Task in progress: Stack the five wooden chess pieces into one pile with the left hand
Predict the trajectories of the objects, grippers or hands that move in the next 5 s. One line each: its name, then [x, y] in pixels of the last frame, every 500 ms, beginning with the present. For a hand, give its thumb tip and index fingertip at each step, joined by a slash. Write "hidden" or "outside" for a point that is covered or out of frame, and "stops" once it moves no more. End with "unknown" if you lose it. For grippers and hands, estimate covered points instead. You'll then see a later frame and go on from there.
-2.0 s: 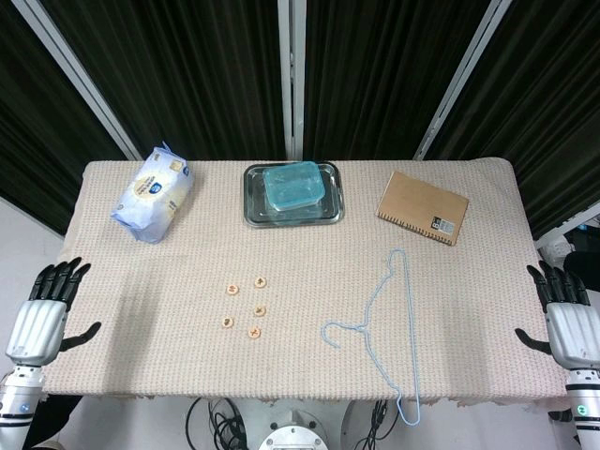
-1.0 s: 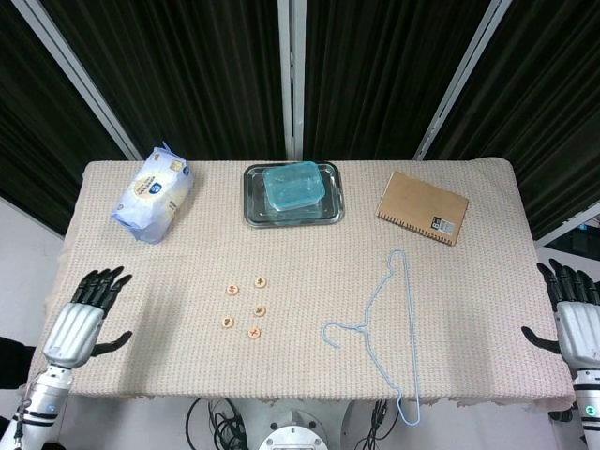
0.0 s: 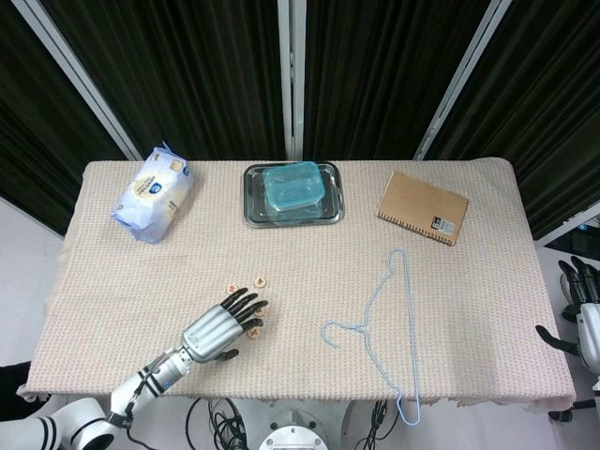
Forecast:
round wooden chess piece: [254, 332] [254, 332] [254, 332] [253, 334] [247, 331] [231, 321] stops
left robot hand: [238, 352]/[262, 323] [243, 342]/[263, 321] [245, 340]/[260, 324] [249, 340]/[259, 329] [244, 337]/[251, 325] [227, 326]/[234, 314] [224, 328]/[231, 315] [223, 328]/[229, 316] [224, 328]/[231, 316] [225, 328]/[234, 313] [227, 327]/[238, 310]

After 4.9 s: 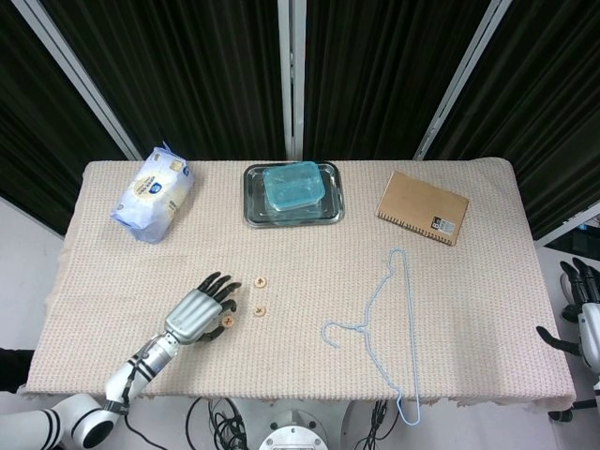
round wooden chess piece: [260, 310] [260, 310] [260, 310] [260, 310] [260, 310] [260, 310] [259, 310] [247, 310] [223, 320] stops
left robot hand: [223, 327]/[234, 310] [236, 326]/[248, 308] [248, 322]/[259, 304] [256, 318]/[265, 303] [257, 317]/[264, 304] [259, 318]/[263, 306] [259, 317]/[264, 306] [250, 319]/[255, 307] [225, 328]/[230, 315] stops

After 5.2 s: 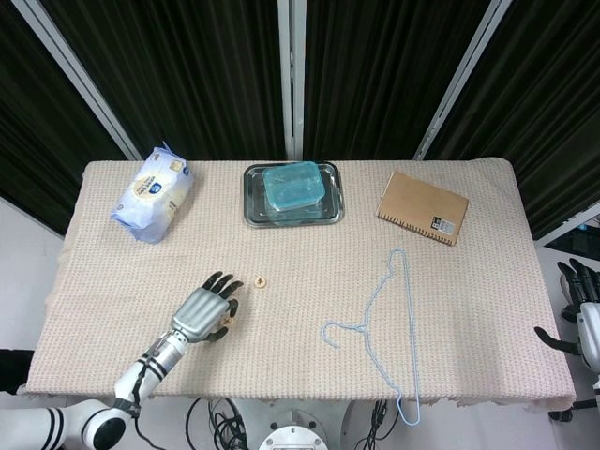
round wooden chess piece: [232, 289] [232, 289] [232, 289] [232, 289] [232, 289] [232, 289] [232, 291] [236, 292] [233, 311] [230, 323] [226, 323]
left robot hand: [227, 328]/[232, 316] [227, 328]/[233, 314] [227, 326]/[235, 309] [226, 299]/[235, 279] [232, 295]/[240, 278] [232, 297]/[236, 282] [232, 297]/[233, 285] [235, 298]/[238, 285] [232, 320]/[235, 306] [228, 330]/[232, 317] [225, 329]/[229, 316]

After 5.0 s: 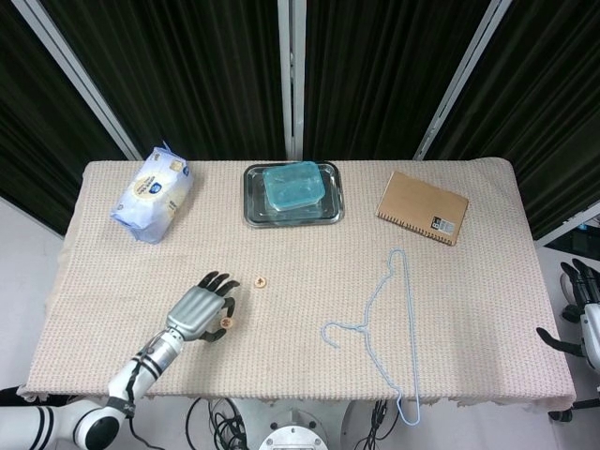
round wooden chess piece: [260, 281] [260, 281] [260, 281] [260, 281] [260, 281] [260, 281] [260, 281] [260, 281] [259, 282] [258, 283] [242, 294]
left robot hand: [225, 329]/[229, 316] [223, 327]/[227, 314] [226, 326]/[231, 312] [221, 328]/[238, 297] [228, 303]/[243, 269] [252, 295]/[263, 269] [254, 293]/[263, 272] [256, 292]/[263, 275] [258, 290]/[263, 276] [258, 290]/[262, 278] [241, 301]/[246, 288]

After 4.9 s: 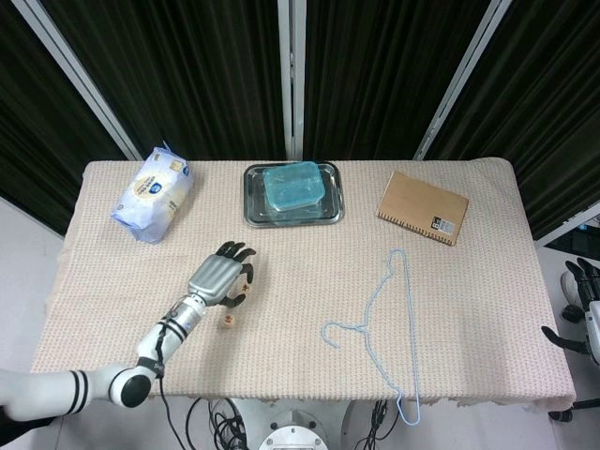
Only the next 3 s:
round wooden chess piece: [246, 288] [227, 319] stops
left robot hand: [245, 295]/[249, 282] [225, 325]/[231, 312] [228, 329]/[233, 316] [227, 326]/[233, 313] [223, 324]/[231, 306] [188, 319]/[197, 280] [106, 314]/[95, 256]
right robot hand: [542, 327]/[566, 262] [536, 329]/[558, 263] [541, 330]/[565, 263] [542, 329]/[567, 263] [541, 329]/[566, 263] [540, 329]/[564, 263] [532, 329]/[552, 263]

